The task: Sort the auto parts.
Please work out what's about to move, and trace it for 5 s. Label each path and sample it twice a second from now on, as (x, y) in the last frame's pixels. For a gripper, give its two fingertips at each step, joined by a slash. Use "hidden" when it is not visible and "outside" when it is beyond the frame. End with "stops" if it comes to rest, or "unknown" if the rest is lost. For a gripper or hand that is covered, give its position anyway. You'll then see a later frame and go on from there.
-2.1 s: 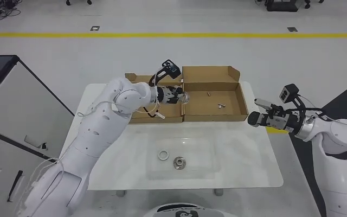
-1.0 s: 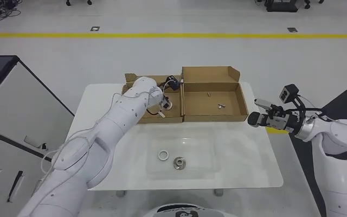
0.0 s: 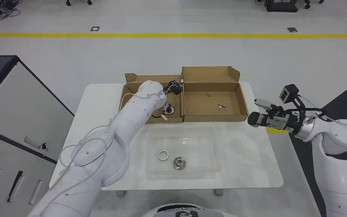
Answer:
robot's left gripper: (160, 100)/(171, 112) (160, 86)/(177, 104) (169, 74)/(184, 94) (171, 87)/(186, 113) (171, 108)/(183, 138) (173, 112)/(185, 144) (177, 125)/(182, 159) (176, 134)/(178, 168) (177, 143)/(178, 168) (178, 149)/(178, 171) (178, 152)/(178, 171)

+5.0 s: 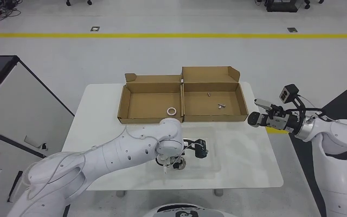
metal flange with four holes: (179, 163) (181, 159) (182, 158) (182, 158) (182, 158) (183, 155) (186, 151) (187, 150) (189, 137) (188, 122) (186, 116)
robot's left gripper: (178, 152)/(178, 171) (178, 146)/(179, 163) (180, 148)/(180, 164) (180, 148)/(180, 165) (181, 149)/(181, 163) (182, 152)/(182, 156) (185, 147)/(185, 152) (189, 146)/(189, 150) (188, 135)/(189, 139) (190, 117)/(190, 120) (188, 113)/(183, 118)

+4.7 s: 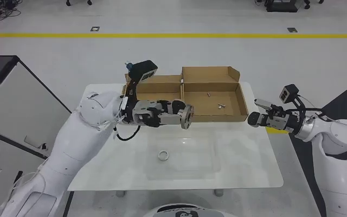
metal flange with four holes: (186, 117) (186, 116) (160, 108) (121, 76) (139, 80) (159, 88) (158, 89) (148, 92) (135, 91) (151, 90) (184, 92)
robot's left gripper: (188, 115)/(185, 118) (189, 114)/(184, 118) (168, 110)/(158, 113) (127, 76)/(114, 78) (147, 78)/(137, 80) (146, 82)/(135, 84) (131, 75)/(119, 77) (172, 98)/(163, 100) (140, 90)/(127, 92) (147, 91)/(136, 93) (190, 92)/(187, 92)

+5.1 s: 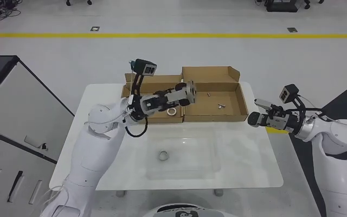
metal flange with four holes: (190, 92) (182, 95) (173, 98) (164, 101) (157, 106) (154, 109) stops
robot's left gripper: (191, 92)/(189, 93) (180, 98)/(182, 99) (174, 96)/(176, 97) (160, 101)/(163, 102) (154, 106)/(156, 107) (151, 108)/(153, 110) (153, 109)/(156, 111) (147, 101)/(166, 110) (159, 86)/(177, 96) (167, 103)/(182, 126) (174, 116)/(187, 145)

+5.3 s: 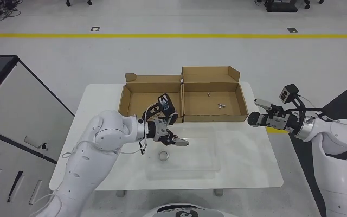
silver metal ring: (163, 155) (163, 155) (163, 155) (163, 155) (163, 155) (163, 155) (163, 155) (165, 155) (168, 154) (170, 154) (172, 151)
robot's left gripper: (175, 116)/(187, 145) (166, 122)/(176, 154) (168, 126)/(173, 159) (163, 133)/(166, 163) (166, 139)/(167, 162) (164, 140)/(165, 158) (163, 141)/(164, 157) (168, 144)/(168, 160) (166, 146)/(167, 159) (168, 151)/(168, 151) (173, 143)/(173, 143)

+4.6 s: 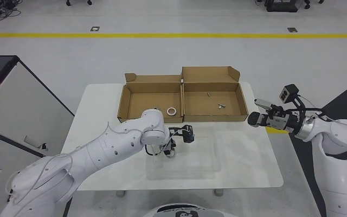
silver metal ring: (171, 154) (172, 151) (173, 148) (184, 124) (166, 117) (124, 108) (110, 91) (128, 94) (132, 94) (127, 91) (105, 85)
robot's left gripper: (170, 149)/(170, 149) (173, 142)/(173, 143) (173, 142)/(173, 143) (189, 118)/(190, 118) (177, 109)/(176, 110) (140, 101)/(138, 102) (118, 79)/(116, 79) (149, 90)/(148, 90) (103, 70)/(102, 71) (151, 89)/(151, 90) (110, 75)/(109, 75)

